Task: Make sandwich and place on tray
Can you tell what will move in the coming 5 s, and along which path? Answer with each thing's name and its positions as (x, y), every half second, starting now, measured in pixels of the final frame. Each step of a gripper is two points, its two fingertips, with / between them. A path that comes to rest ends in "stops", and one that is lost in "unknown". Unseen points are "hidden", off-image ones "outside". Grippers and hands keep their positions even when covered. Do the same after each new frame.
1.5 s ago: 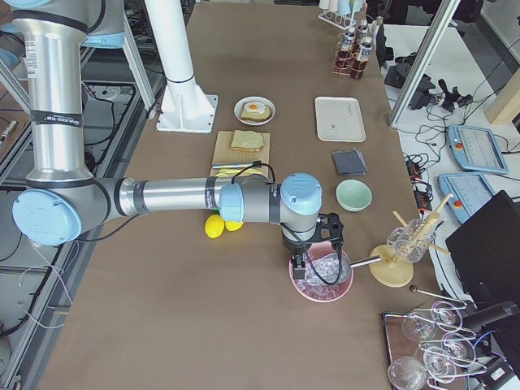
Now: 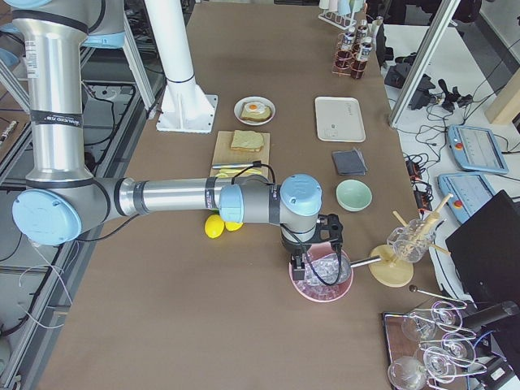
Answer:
robot's left gripper: outside outside outside outside outside outside outside outside/(295, 2) (303, 15)/(303, 18) (308, 29)/(310, 31) (292, 43)/(295, 45)
robot's right gripper: (293, 245)/(296, 275) (293, 246)/(295, 276) (290, 248)/(292, 277) (288, 249)/(290, 278) (288, 248)/(290, 278) (289, 246)/(291, 276) (293, 240)/(296, 269) (303, 222)/(310, 249) (318, 187)/(326, 211) (315, 153)/(319, 176) (298, 132)/(299, 154)

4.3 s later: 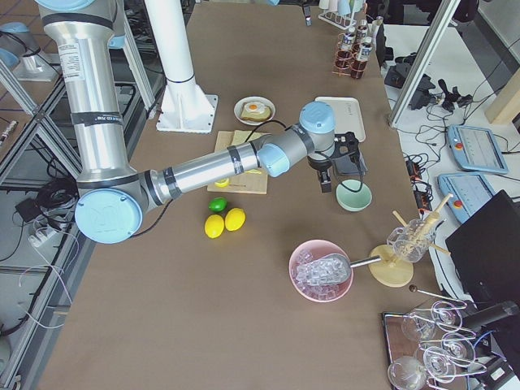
robot's left gripper: (306, 23)/(307, 26) (303, 35)/(307, 37) (278, 53)/(280, 55) (263, 61)/(264, 61) (260, 61)/(262, 61) stops
robot's right gripper: (320, 167)/(325, 191) (307, 140)/(309, 163) (287, 125)/(287, 146) (276, 121)/(275, 142) (265, 123)/(265, 142) (253, 126)/(254, 144) (250, 131)/(251, 148) (249, 133)/(250, 151) (250, 136)/(250, 153) (247, 138)/(248, 154) (246, 141)/(247, 154)

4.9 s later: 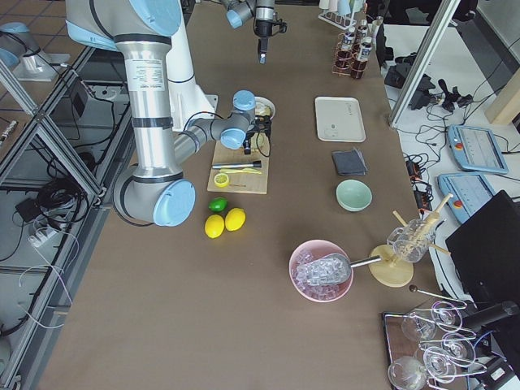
plain bread slice: (247, 141) (247, 141) (247, 141) (252, 136) (258, 129) (265, 121) (269, 114) (270, 109) (263, 107) (260, 107) (259, 107)
robot's right gripper: (246, 140)/(247, 154) (246, 143)/(246, 152) (246, 146)/(246, 147) (251, 141)/(251, 142) (257, 134)/(257, 135) (263, 126)/(263, 127) (268, 117)/(268, 119) (266, 114)/(266, 115) (259, 112)/(259, 113) stops

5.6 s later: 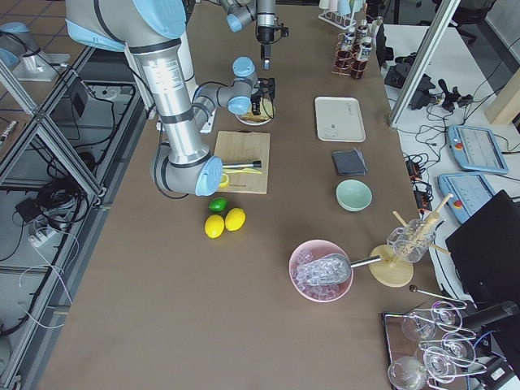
robot's left gripper: (263, 69)/(265, 70) (265, 69)/(268, 71) (262, 73)/(264, 75) (259, 78)/(260, 81) (258, 83)/(259, 86) (259, 90)/(260, 92) (256, 95)/(256, 97) (255, 97)/(255, 99) stops
robot's right gripper: (258, 102)/(258, 114) (264, 94)/(264, 112) (270, 92)/(268, 111) (268, 85)/(266, 106) (268, 83)/(266, 104) (268, 85)/(266, 106) (269, 87)/(267, 108) stops

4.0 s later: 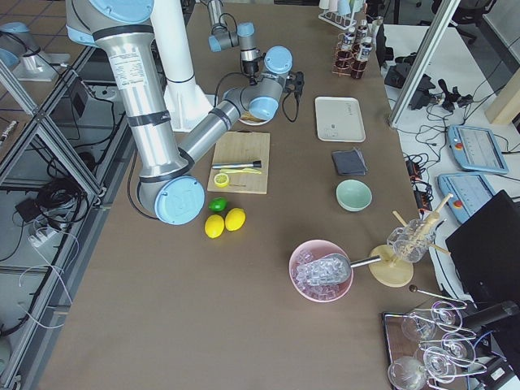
plain bread slice: (257, 107) (257, 107) (257, 107) (257, 107) (270, 103) (285, 100) (302, 98) (316, 99) (331, 102) (345, 107) (345, 110)
round white plate: (254, 111) (254, 111) (254, 111) (254, 111) (267, 107) (282, 104) (298, 102) (312, 104) (327, 107) (341, 112) (341, 114)
egg-topped bread slice: (255, 112) (255, 112) (255, 112) (255, 112) (268, 109) (283, 105) (299, 104) (313, 105) (329, 109) (342, 113) (342, 116)
robot's left gripper: (254, 98)/(254, 99) (254, 99)/(254, 100) (254, 100)/(254, 100) (254, 100)/(254, 100) (258, 95)/(258, 95) (274, 90)/(274, 90) (284, 89)/(284, 89) (301, 93)/(301, 93) (319, 99)/(319, 99) (325, 102)/(326, 102) (327, 103)/(327, 103)
robot's right gripper: (270, 88)/(269, 109) (270, 88)/(268, 110) (270, 89)/(268, 110) (271, 88)/(269, 110) (271, 87)/(269, 109) (276, 87)/(275, 109) (289, 91)/(288, 113) (302, 96)/(300, 117) (310, 96)/(307, 118) (316, 98)/(313, 119) (318, 97)/(315, 118)

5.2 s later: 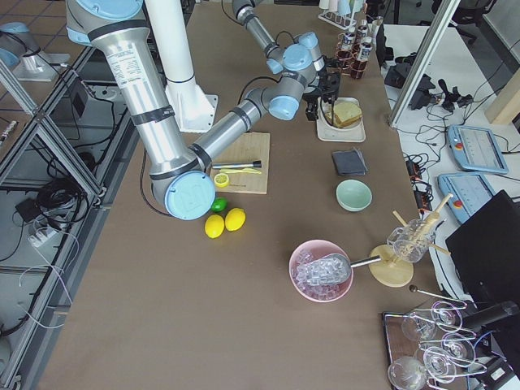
robot's left gripper: (325, 102)/(329, 103) (323, 94)/(333, 96) (318, 78)/(328, 80) (304, 55)/(312, 58) (300, 31)/(306, 36) outside/(299, 6) outside outside outside stops
robot's right gripper: (319, 96)/(316, 117) (320, 94)/(317, 115) (325, 97)/(322, 118) (330, 116)/(328, 138) (319, 162)/(322, 183) (302, 205)/(310, 227) (280, 223)/(285, 249) (267, 234)/(268, 262) (270, 233)/(271, 262) stops

